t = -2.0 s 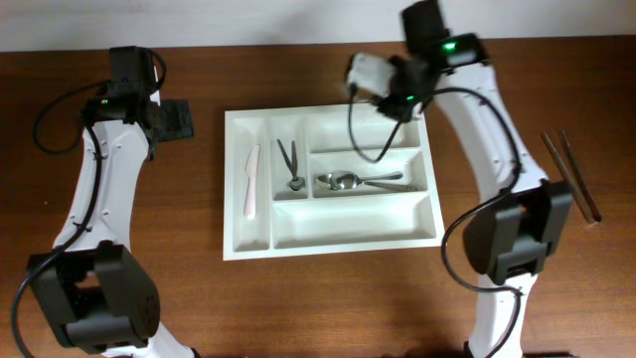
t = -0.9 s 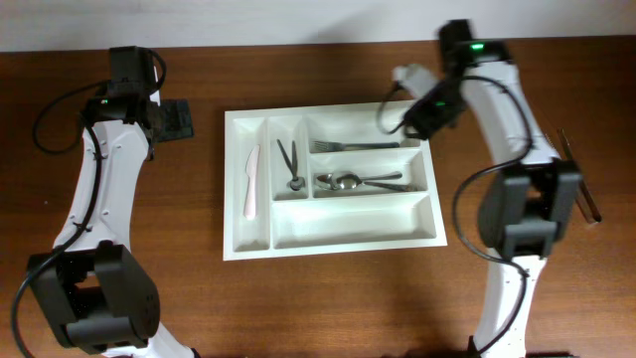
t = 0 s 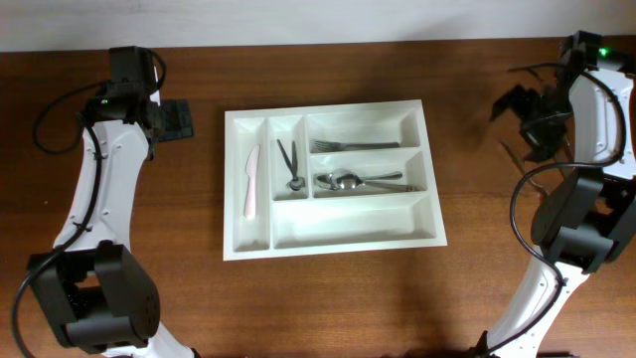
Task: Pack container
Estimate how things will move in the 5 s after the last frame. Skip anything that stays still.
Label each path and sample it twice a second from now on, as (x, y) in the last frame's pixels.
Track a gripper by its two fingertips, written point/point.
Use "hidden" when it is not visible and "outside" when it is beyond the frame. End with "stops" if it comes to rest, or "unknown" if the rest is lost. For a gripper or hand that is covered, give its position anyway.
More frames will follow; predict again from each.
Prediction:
silver fork: (524, 169) (524, 169) (526, 169) (526, 169) (526, 168) (525, 162) (511, 92) (452, 63) (404, 93) (392, 123) (384, 126)
robot's right gripper: (495, 123)/(523, 159) (535, 147)/(533, 184) (535, 174)/(525, 207) (539, 167)/(529, 192) (530, 185)/(527, 192) (529, 186)/(529, 186) (548, 73)/(548, 73) (434, 37)/(434, 37) (387, 78)/(387, 78) (376, 117)/(376, 117) (370, 121)/(370, 121)

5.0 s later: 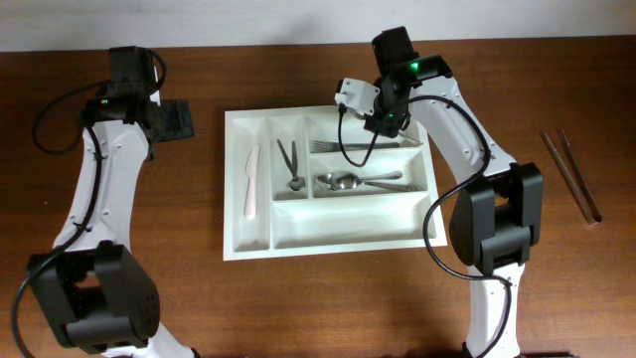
silver fork: (384, 126) (375, 130) (365, 135) (359, 134) stops
metal tongs: (574, 177) (574, 177) (574, 177) (574, 177) (574, 177) (573, 178) (571, 179) (564, 177) (548, 154) (498, 113) (395, 148)
robot's right gripper: (370, 121)/(370, 121) (358, 126)/(358, 126) (354, 136)/(355, 124) (366, 115)/(398, 85) (514, 99)/(568, 99) (551, 144)/(593, 149) (558, 171)/(590, 176) (548, 176)/(571, 179) (534, 162)/(543, 164) (489, 99)/(497, 97) (383, 155)/(386, 147)

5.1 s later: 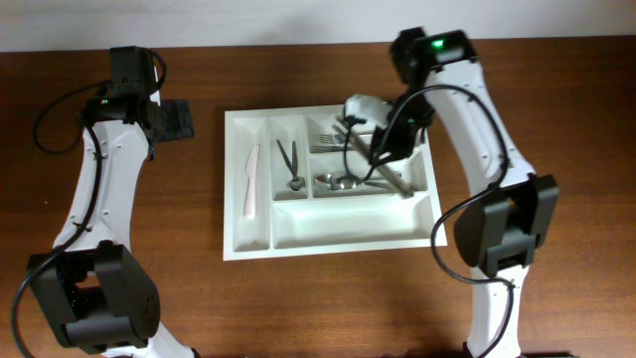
metal tongs: (375, 158) (355, 179) (361, 213) (355, 217) (349, 222) stops
robot's right gripper: (370, 166)/(371, 158) (353, 184)/(353, 177) (358, 216)/(359, 200) (346, 188)/(361, 157) (376, 123)/(415, 114) (376, 122)/(415, 115) (391, 99)/(445, 70) (553, 231)/outside (480, 212)/(561, 185) (461, 205)/(523, 197) (449, 212)/(502, 207)

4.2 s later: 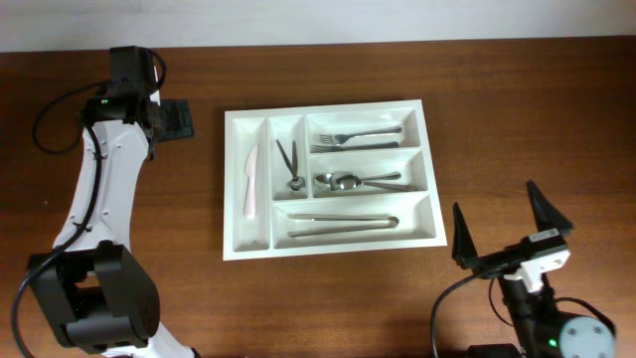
robot's left gripper: (128, 130)/(179, 122) (128, 130)/(179, 122) (128, 130)/(179, 122) (128, 130)/(179, 122) (128, 130)/(179, 122) (126, 109)/(182, 102) (8, 164)/(105, 150) (15, 270)/(104, 251) (117, 232)/(183, 225) (142, 220)/(200, 214) (148, 220)/(204, 215)
robot's right gripper: (457, 201)/(525, 181) (456, 208)/(514, 201) (447, 213)/(500, 209) stops

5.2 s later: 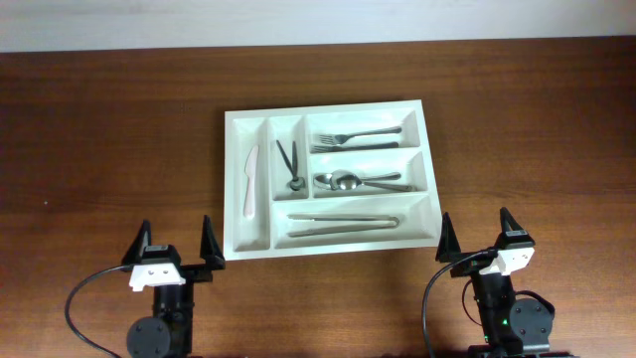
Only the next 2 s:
robot's left gripper: (149, 221)/(205, 216) (159, 229)/(213, 224) stops

